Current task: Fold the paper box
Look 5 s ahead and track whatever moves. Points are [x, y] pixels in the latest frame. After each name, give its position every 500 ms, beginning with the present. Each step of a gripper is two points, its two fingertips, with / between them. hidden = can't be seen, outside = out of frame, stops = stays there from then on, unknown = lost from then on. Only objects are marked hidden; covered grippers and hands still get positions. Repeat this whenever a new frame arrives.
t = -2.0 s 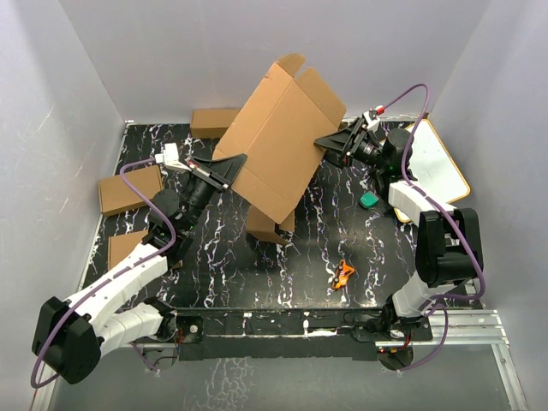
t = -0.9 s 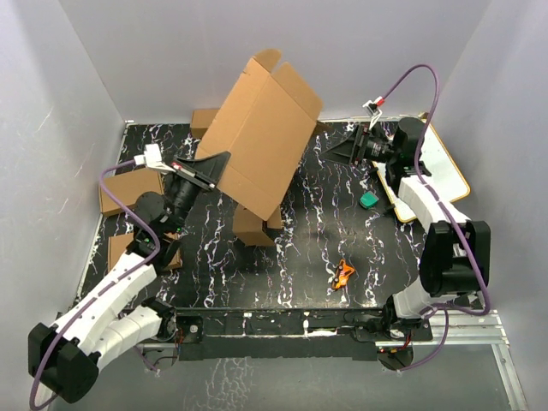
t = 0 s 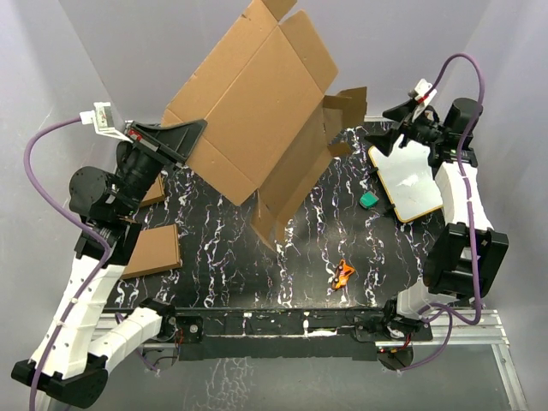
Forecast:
large brown cardboard box: [266, 122] [273, 132] [277, 134] [280, 159] [279, 180] [276, 191] [277, 196] [275, 195] [268, 185] stops
robot's left gripper: [203, 118]/[204, 118] [212, 124]/[212, 124] [218, 120]/[219, 120] [235, 131]/[236, 131] [229, 155]/[230, 154] [224, 166]/[224, 166] [226, 179]/[226, 179] [224, 176]/[224, 176] [220, 162]/[220, 162] stops
robot's right gripper: [363, 135]/[380, 113] [362, 126]/[373, 106] [363, 125]/[364, 124] [351, 167]/[352, 166] [349, 186]/[350, 185] [351, 192]/[352, 190] [347, 205]/[348, 203] [345, 206]/[346, 204] [336, 194]/[337, 192] [329, 193]/[332, 190] [345, 197]/[354, 182]

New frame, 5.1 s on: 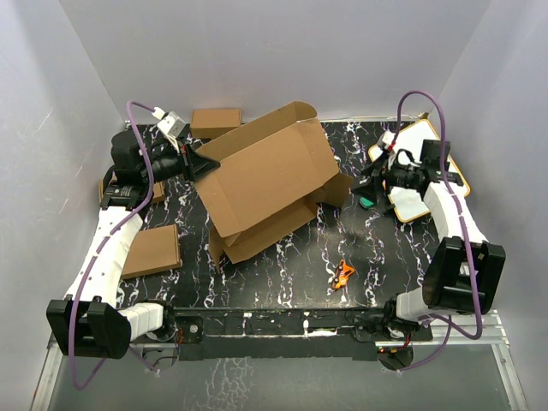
large brown cardboard box: [268, 183] [268, 182] [267, 181] [264, 181] [263, 181] [262, 180] [266, 184] [272, 188] [282, 212] stops
robot's left gripper: [219, 162]/[220, 163] [220, 161]/[220, 162] [220, 158]/[220, 159] [220, 158]/[220, 159] [220, 161]/[221, 161] [220, 161]/[221, 161] [219, 159]/[220, 159] [213, 158]/[217, 158] [212, 181]/[222, 178] [199, 194]/[215, 186] [212, 202]/[219, 195]
robot's right gripper: [351, 189]/[360, 172] [353, 160]/[359, 153] [331, 189]/[335, 174] [323, 204]/[324, 186] [310, 207]/[314, 191] [308, 198]/[312, 188] [313, 190]/[314, 188] [324, 177]/[325, 175] [329, 188]/[330, 186] stops

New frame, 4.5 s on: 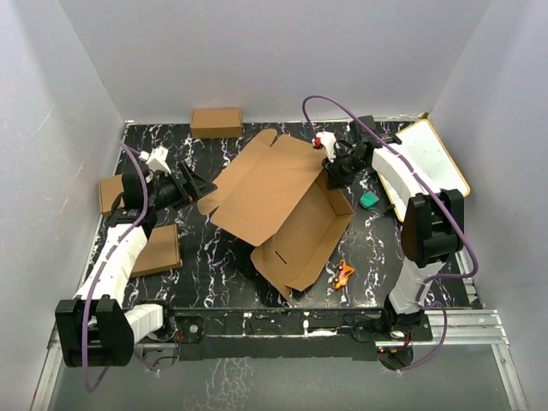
large brown cardboard box: [280, 212] [280, 212] [279, 213] [280, 219] [281, 220] [280, 217] [278, 214] [277, 211] [276, 207] [273, 202] [272, 202]
robot's left gripper: [199, 195]/[215, 186] [213, 201]/[219, 196] [215, 193]/[216, 193] [213, 193]/[214, 193] [212, 193]/[213, 193] [212, 191]/[213, 191] [212, 188]/[213, 188] [212, 184]/[213, 183] [213, 180]/[213, 180] [212, 167]/[213, 167] [210, 160]/[216, 159]
robot's right gripper: [328, 187]/[329, 185] [327, 187]/[328, 185] [322, 186]/[323, 184] [321, 197]/[323, 194] [323, 206]/[327, 202] [330, 206]/[331, 205] [330, 208]/[334, 202] [329, 199]/[336, 191] [333, 201]/[335, 200] [329, 201]/[342, 187] [335, 234]/[334, 203]

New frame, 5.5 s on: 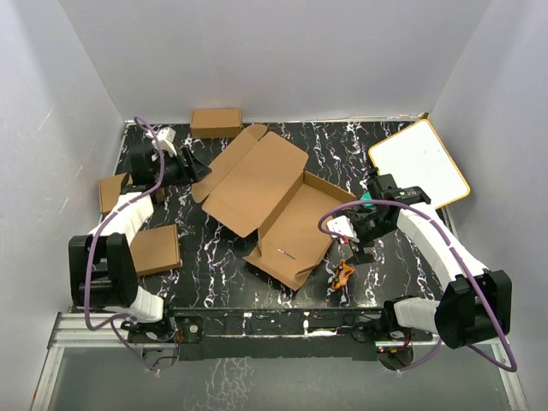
large brown cardboard box: [274, 206] [277, 214] [277, 214] [276, 211] [280, 212] [279, 211] [277, 211] [277, 211] [279, 213] [285, 186] [288, 172]
robot's left gripper: [196, 172]/[210, 169] [182, 197]/[199, 189] [208, 244]/[216, 226] [224, 234]/[232, 217] [232, 193]/[239, 186] [221, 181]/[237, 175] [196, 200]/[216, 195] [197, 229]/[215, 218] [198, 230]/[215, 218] [202, 206]/[210, 202] [219, 190]/[220, 189]
robot's right gripper: [343, 263]/[331, 232] [320, 202]/[327, 177] [319, 189]/[329, 177] [321, 186]/[322, 184] [326, 202]/[328, 201] [318, 211]/[332, 206] [326, 199]/[340, 195] [319, 211]/[333, 206] [327, 210]/[330, 209] [333, 169]/[335, 168] [343, 158]/[345, 157]

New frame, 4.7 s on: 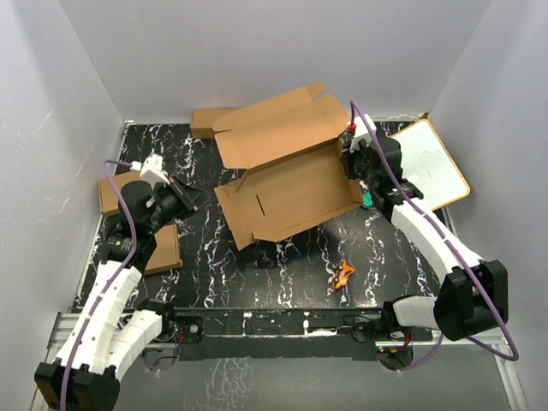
large brown cardboard box: [288, 168] [289, 176] [290, 182] [296, 182] [303, 178] [303, 178] [303, 180] [304, 183] stops
robot's left gripper: [210, 193]/[211, 192] [230, 187]/[230, 187] [252, 193]/[252, 193] [262, 188]/[264, 188] [253, 204]/[254, 204] [262, 246]/[263, 246] [271, 235]/[272, 234] [297, 235]/[298, 235] [296, 238]/[298, 239] [234, 216]/[257, 215] [240, 220]/[249, 218]
robot's right gripper: [341, 157]/[344, 156] [342, 160]/[345, 159] [341, 161]/[343, 160] [343, 166]/[346, 166] [353, 167]/[355, 166] [355, 166]/[357, 166] [353, 169]/[355, 168] [353, 170]/[355, 169] [354, 172]/[356, 172] stops

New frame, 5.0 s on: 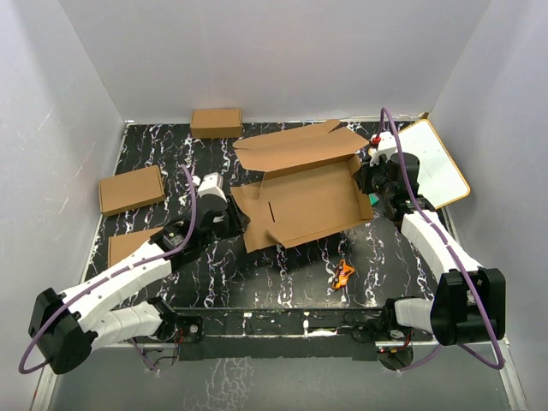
large brown cardboard box: [306, 187] [310, 187] [309, 194] [306, 201] stops
robot's left gripper: [241, 220]/[248, 218] [257, 212]/[258, 212] [268, 215]/[270, 215] [261, 225]/[273, 222] [262, 218]/[276, 214] [262, 221]/[272, 216] [265, 221]/[266, 220] [263, 228]/[268, 225] [264, 228]/[273, 222] [269, 228]/[280, 221] [268, 231]/[277, 228]
robot's right gripper: [355, 174]/[357, 173] [357, 177]/[359, 177] [353, 186]/[356, 186] [350, 191]/[352, 190] [348, 194]/[350, 193] stops

